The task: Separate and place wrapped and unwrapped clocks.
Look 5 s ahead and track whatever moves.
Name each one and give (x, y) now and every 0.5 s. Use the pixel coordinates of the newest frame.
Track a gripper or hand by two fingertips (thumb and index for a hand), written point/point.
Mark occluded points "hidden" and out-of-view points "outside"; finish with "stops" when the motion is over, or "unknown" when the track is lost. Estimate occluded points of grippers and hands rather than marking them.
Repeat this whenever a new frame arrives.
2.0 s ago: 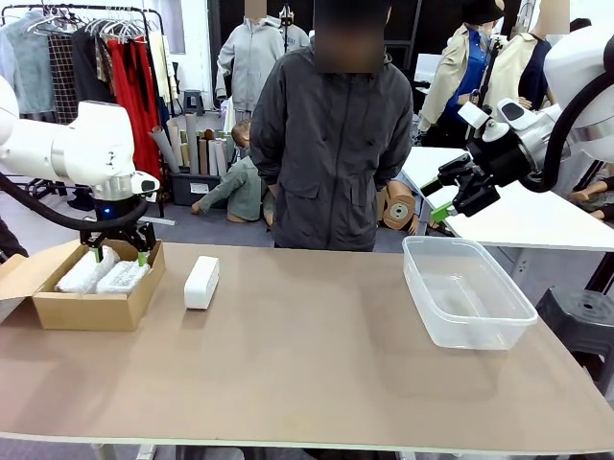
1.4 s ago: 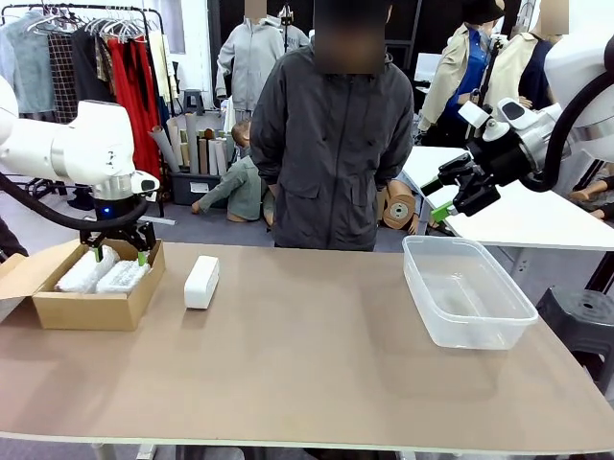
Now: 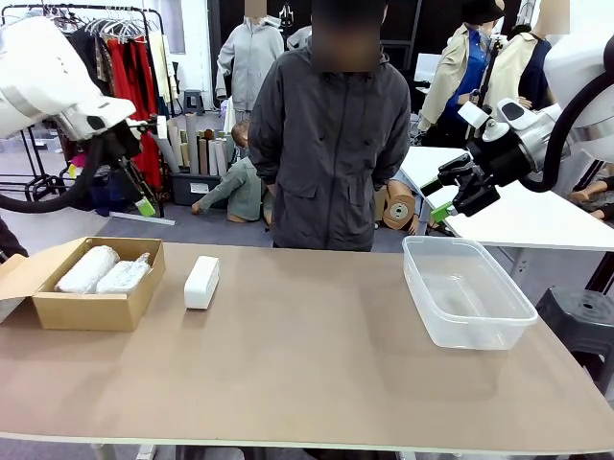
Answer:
hand on the left: outside outside outside outside outside (240, 243)/(234, 251) (241, 235)/(235, 240) (241, 227)/(236, 229) (241, 223)/(234, 224) (238, 223)/(228, 229) (236, 224)/(223, 233)
robot's left gripper: (150, 214)/(151, 197) (146, 194)/(159, 172) (130, 189)/(146, 166) (123, 187)/(136, 167) stops

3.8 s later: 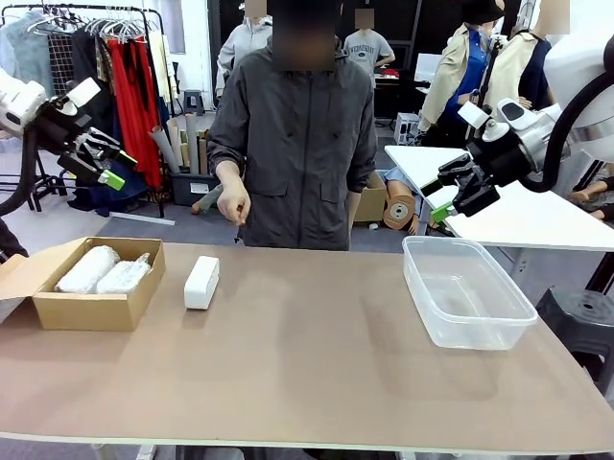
hand on the left: (242, 222)/(236, 222) (239, 223)/(231, 227) (237, 224)/(225, 231) (234, 224)/(220, 235) (234, 221)/(220, 231) (235, 221)/(221, 231) (236, 221)/(222, 231) (237, 221)/(222, 231) (236, 220)/(222, 231) (235, 220)/(220, 230) outside
robot's right gripper: (424, 194)/(434, 216) (424, 194)/(434, 216) (424, 194)/(434, 216) (401, 195)/(411, 217) (352, 180)/(353, 201) (326, 186)/(317, 205) (320, 183)/(310, 202) (307, 195)/(286, 209) (270, 205)/(234, 224) (243, 217)/(202, 230) (230, 237)/(191, 246)

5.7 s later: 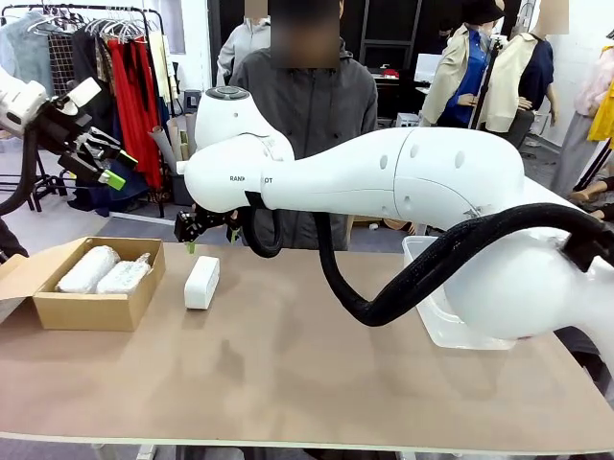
white rectangular clock: (201, 283) (201, 283) (201, 283) (201, 283) (201, 283) (201, 283) (203, 282) (205, 282) (213, 256) (248, 241) (293, 221)
robot's right gripper: (228, 240)/(190, 249) (235, 253)/(194, 255) (225, 267)/(185, 261) (224, 277)/(185, 269) (225, 287)/(188, 279) (222, 290)/(185, 282) (217, 292)/(191, 286) (215, 291)/(195, 287) (224, 267)/(202, 265) (264, 250)/(237, 255) (312, 225)/(284, 235)

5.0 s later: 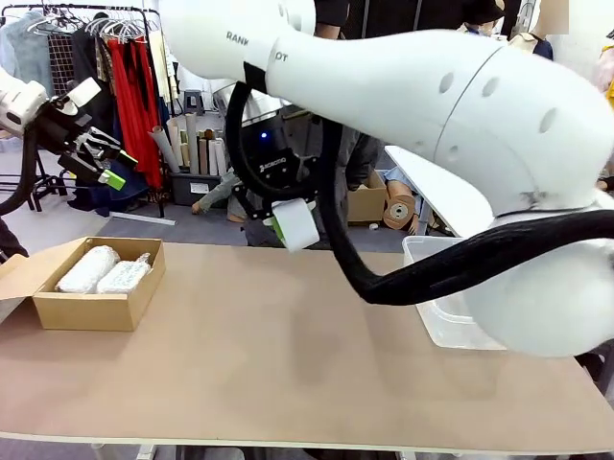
white rectangular clock: (293, 221) (317, 222) (341, 223) (354, 223) (351, 222) (350, 221) (354, 217) (363, 205) (372, 193) (439, 198) (484, 228)
robot's right gripper: (312, 225)/(284, 235) (363, 211)/(336, 222) (381, 233)/(355, 240) (364, 223)/(338, 224) (362, 224)/(336, 225) (362, 224)/(337, 225) (362, 224)/(337, 225) (362, 225)/(337, 226) (389, 196)/(363, 194) (450, 205)/(424, 202) (494, 236)/(471, 236)

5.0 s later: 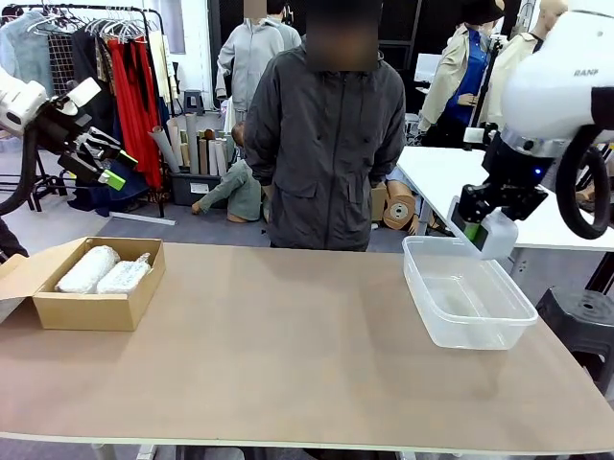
white rectangular clock: (484, 228) (487, 233) (481, 238) (474, 244) (468, 253) (466, 268) (466, 281) (465, 292) (466, 299) (466, 305) (467, 307)
robot's right gripper: (494, 236)/(471, 236) (496, 242)/(473, 242) (489, 246)/(466, 245) (481, 248)/(459, 246) (477, 259)/(457, 256) (473, 270)/(453, 267) (475, 289)/(455, 285) (475, 296)/(455, 293) (475, 303)/(455, 300) (481, 303)/(451, 298) (488, 298)/(449, 293)

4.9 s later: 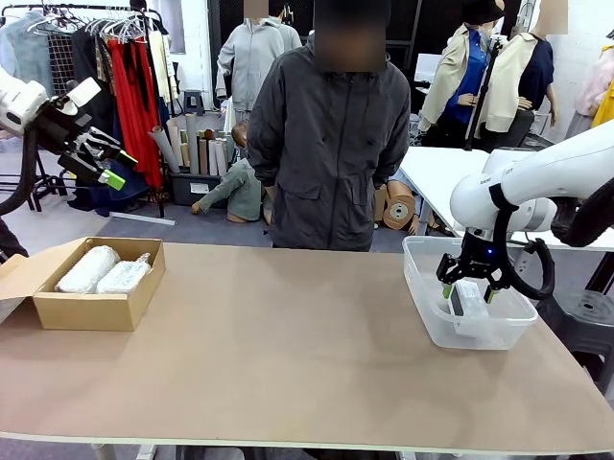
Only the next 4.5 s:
robot's right gripper: (486, 300)/(448, 294) (497, 282)/(457, 280) (499, 276)/(459, 275) (498, 273)/(458, 273) (469, 246)/(444, 256) (433, 228)/(432, 244) (407, 196)/(411, 211) (409, 195)/(415, 211) (411, 188)/(423, 205) (426, 175)/(440, 190)

